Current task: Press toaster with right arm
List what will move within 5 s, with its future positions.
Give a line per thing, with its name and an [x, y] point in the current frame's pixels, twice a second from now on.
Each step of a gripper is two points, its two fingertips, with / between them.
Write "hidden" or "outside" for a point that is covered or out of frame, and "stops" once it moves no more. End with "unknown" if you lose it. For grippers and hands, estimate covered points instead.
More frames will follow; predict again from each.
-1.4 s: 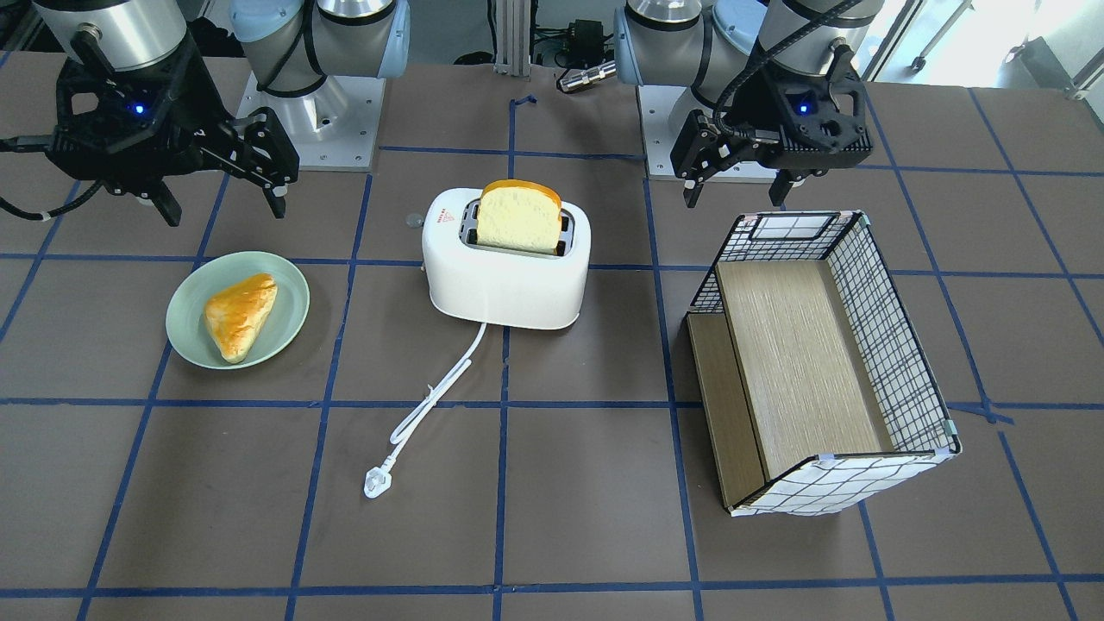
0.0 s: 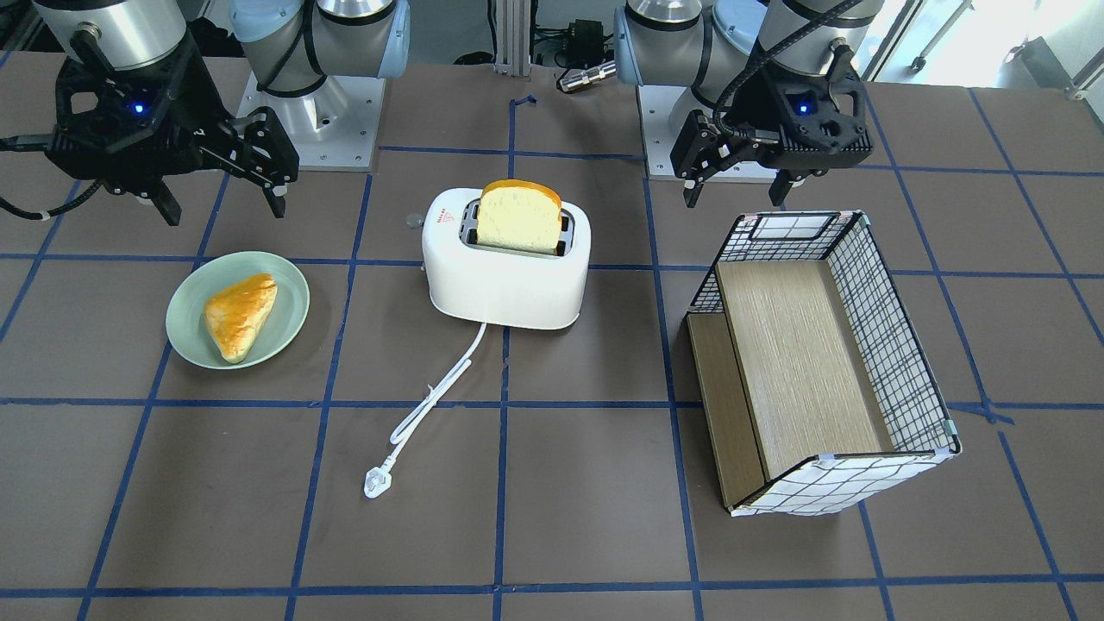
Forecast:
robot's right gripper: [278, 214]/[182, 220] [279, 214]/[182, 220] [278, 213]/[182, 219] [287, 158]/[199, 155] [295, 101]/[276, 98] [330, 174]/[330, 174] [367, 229]/[367, 229] [395, 220]/[395, 220] [407, 218]/[407, 218] stops

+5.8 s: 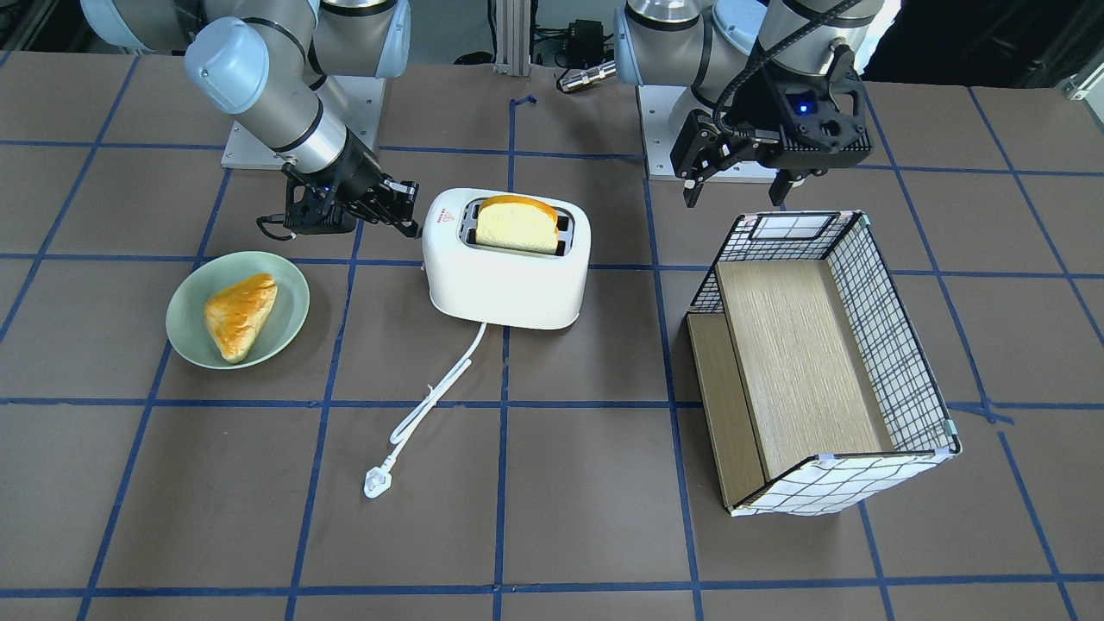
robot's right gripper: [414, 233]/[413, 233] [415, 237]/[415, 237] [416, 240]/[416, 240] [406, 244]/[406, 244] [367, 247]/[367, 246] [315, 237]/[315, 237] [284, 232]/[264, 230] [293, 221]/[207, 223] [274, 218]/[175, 222] [300, 215]/[200, 222] [277, 231]/[179, 235]

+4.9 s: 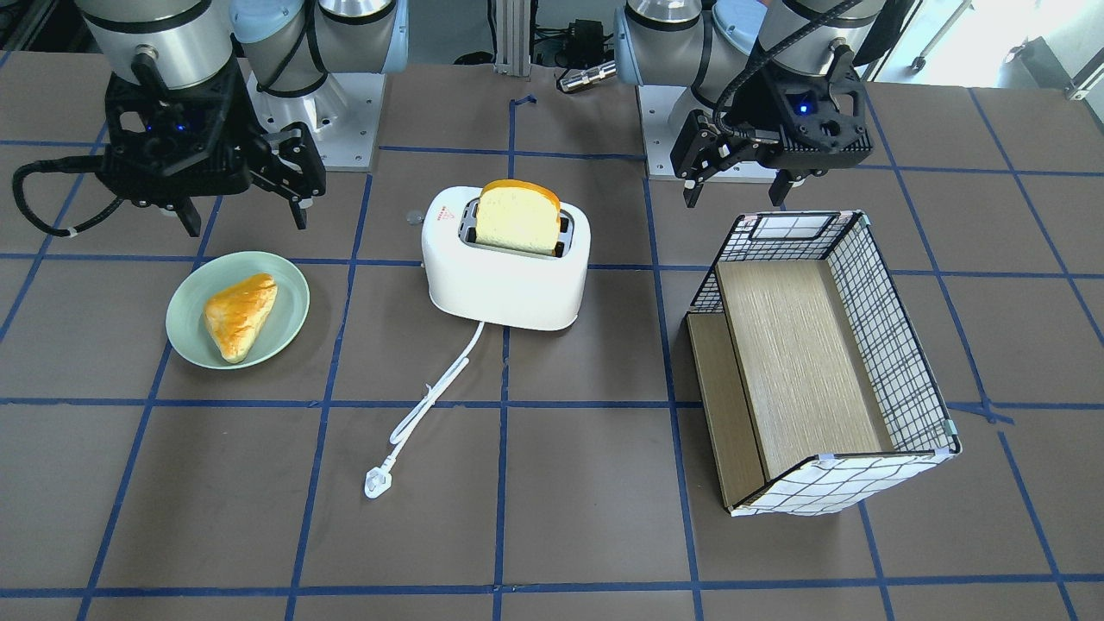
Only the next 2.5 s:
robot's right gripper: [298, 224]/[200, 230] [239, 239]/[143, 233] [235, 240]/[138, 231] [249, 238]/[151, 238] [269, 239]/[174, 235] [270, 242]/[172, 241]

